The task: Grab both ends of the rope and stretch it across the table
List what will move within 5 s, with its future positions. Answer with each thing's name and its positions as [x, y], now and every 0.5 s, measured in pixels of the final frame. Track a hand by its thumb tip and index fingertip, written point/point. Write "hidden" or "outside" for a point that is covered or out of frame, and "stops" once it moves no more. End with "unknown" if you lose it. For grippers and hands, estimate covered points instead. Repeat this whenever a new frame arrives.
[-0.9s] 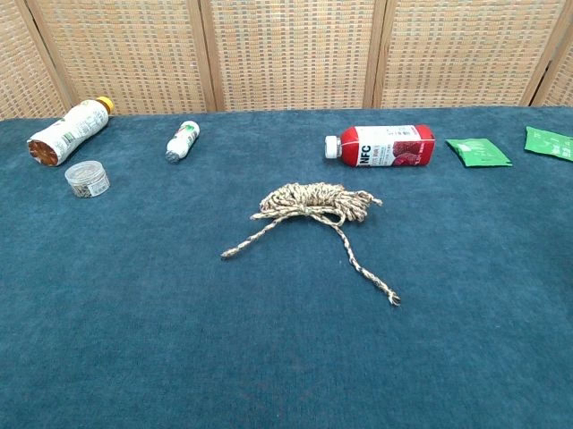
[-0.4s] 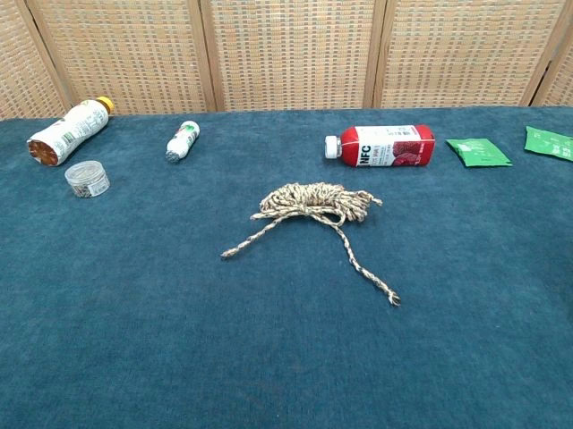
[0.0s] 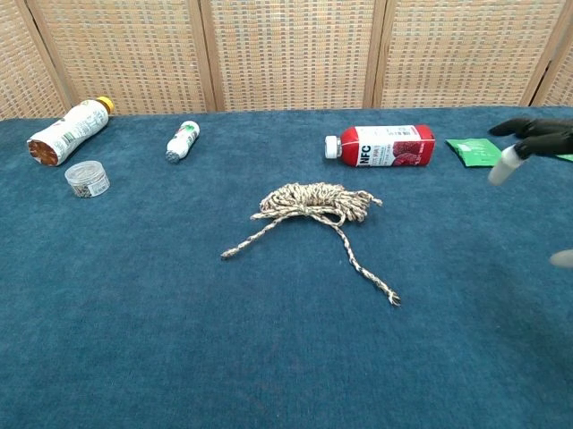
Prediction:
right robot hand: [552, 260]/[493, 181] [447, 241]/[410, 255] [415, 263]/[376, 278] [412, 279]/[373, 287] [437, 256]/[400, 255] [440, 252]/[413, 241] [411, 259]/[400, 245] [414, 263]/[405, 249] [416, 265]/[411, 254] [416, 261]/[416, 253] [413, 253]/[413, 246]

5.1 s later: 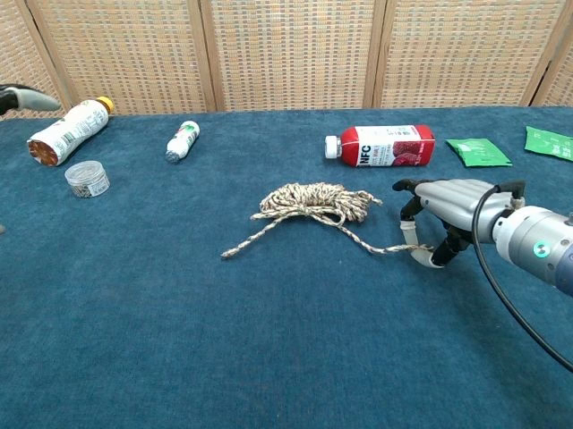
bundled beige braided rope: [318, 208] [318, 209] [317, 209] [317, 209] [317, 209] [317, 209] [317, 209] [317, 209] [316, 209] [305, 209] [288, 199]
left robot hand: [3, 230]/[57, 106] [139, 240]/[167, 192] [192, 248]/[205, 221] [214, 254]/[222, 235] [221, 255]/[227, 240] [225, 259]/[230, 247] [227, 262]/[231, 250] [226, 259]/[228, 250] [224, 254]/[224, 246] [172, 213]/[172, 205] [83, 175]/[83, 168]
right robot hand: [413, 252]/[413, 245] [413, 260]/[412, 252] [409, 258]/[408, 251] [404, 259]/[403, 252] [404, 260]/[403, 253] [406, 261]/[405, 255] [406, 262]/[405, 255] [406, 262]/[405, 255] [406, 260]/[405, 253] [434, 236]/[432, 229] [509, 203]/[508, 196]

